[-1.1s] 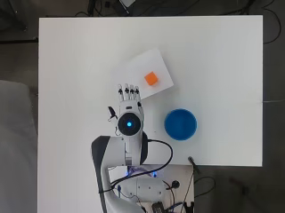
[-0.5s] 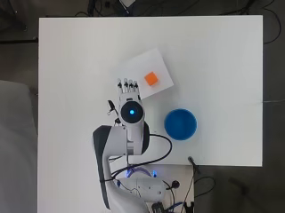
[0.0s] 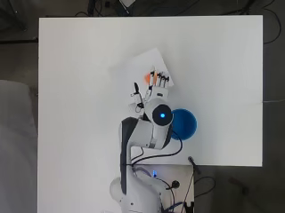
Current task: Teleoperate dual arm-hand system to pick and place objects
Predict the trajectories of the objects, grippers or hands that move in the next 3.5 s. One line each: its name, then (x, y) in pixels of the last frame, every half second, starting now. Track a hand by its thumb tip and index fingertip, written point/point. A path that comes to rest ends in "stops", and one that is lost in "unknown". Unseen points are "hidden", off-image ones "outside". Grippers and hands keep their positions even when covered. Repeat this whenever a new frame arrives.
orange cube: (151, 79) (151, 79) (150, 80) (163, 95) (178, 113) (180, 124) (181, 128) hidden
five-fingered robot hand: (135, 83)/(154, 67) (139, 82)/(152, 70) (143, 81)/(151, 73) (156, 94)/(164, 87) (172, 110)/(181, 104) (174, 118)/(184, 113) (170, 113)/(191, 103) (159, 104)/(183, 91)

